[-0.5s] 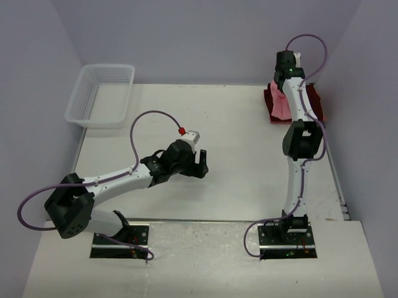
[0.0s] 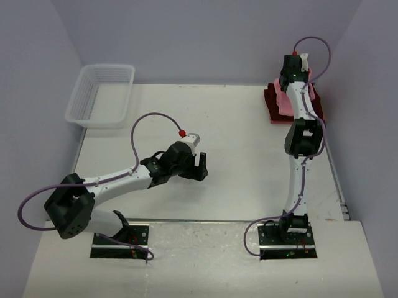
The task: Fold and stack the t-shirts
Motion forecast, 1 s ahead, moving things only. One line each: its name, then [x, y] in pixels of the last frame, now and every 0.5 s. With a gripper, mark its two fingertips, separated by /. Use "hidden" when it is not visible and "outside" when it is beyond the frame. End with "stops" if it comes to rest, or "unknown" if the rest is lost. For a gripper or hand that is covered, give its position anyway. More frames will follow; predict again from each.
pink t-shirt: [294, 96] [300, 101] [300, 101]
robot's right gripper: [309, 91]/[309, 91] [306, 89]/[323, 87] [280, 76]/[299, 75]

